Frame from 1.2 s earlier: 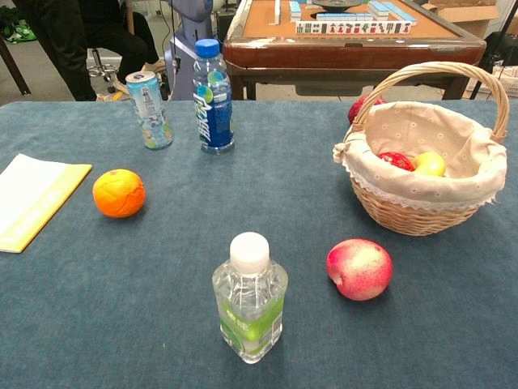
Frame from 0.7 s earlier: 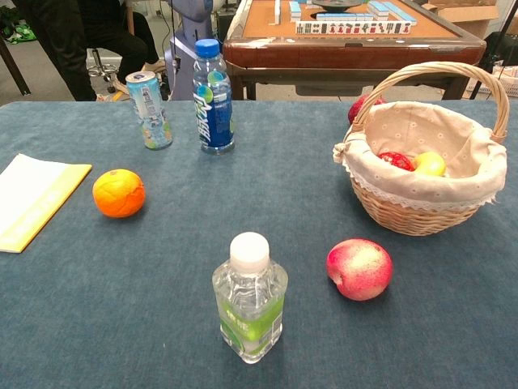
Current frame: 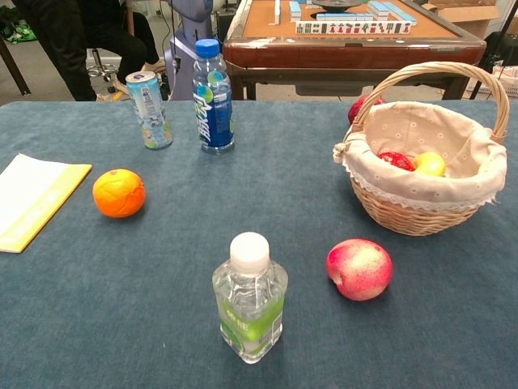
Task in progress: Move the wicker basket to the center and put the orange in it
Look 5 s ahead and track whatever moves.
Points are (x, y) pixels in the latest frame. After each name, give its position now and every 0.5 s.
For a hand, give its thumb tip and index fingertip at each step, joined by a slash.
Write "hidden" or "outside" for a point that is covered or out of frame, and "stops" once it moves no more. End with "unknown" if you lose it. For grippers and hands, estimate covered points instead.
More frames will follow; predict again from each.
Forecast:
wicker basket: (423, 156) (425, 155) (420, 147) (366, 134) (292, 136) (266, 151) (274, 153) stops
red apple: (394, 168) (396, 167) (389, 162) (338, 153) (271, 156) (248, 170) (255, 169) stops
yellow banana: (427, 170) (429, 169) (424, 163) (372, 150) (302, 152) (276, 164) (284, 165) stops
left robot hand: outside outside outside outside outside outside outside outside (9, 198)/(35, 121) (57, 214)/(103, 145) (90, 209)/(121, 155)
right robot hand: outside (450, 95)/(422, 38) (408, 87)/(399, 76) (341, 60)/(337, 52) (260, 69)/(257, 60) (225, 86)/(218, 65) (244, 83)/(215, 21) (357, 47)/(346, 5) (459, 19)/(465, 0) outside outside

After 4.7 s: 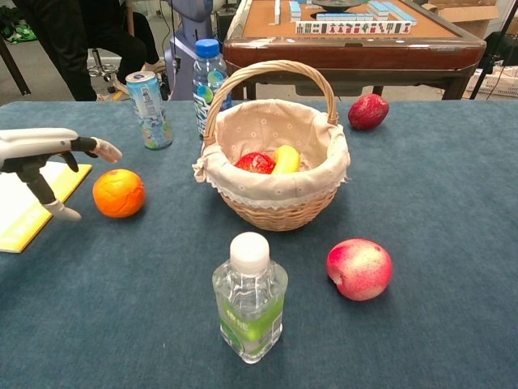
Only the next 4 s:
orange: (119, 193) (119, 183) (119, 151) (139, 128) (184, 132) (215, 136) (231, 128) (242, 138) (246, 131)
left robot hand: (79, 217)/(120, 156) (99, 202)/(122, 155) (105, 171)/(122, 126) (121, 154)/(143, 95) (166, 161)/(188, 98) (198, 163)/(219, 102) (213, 155)/(235, 87) (194, 145)/(218, 70) (87, 142)/(116, 73)

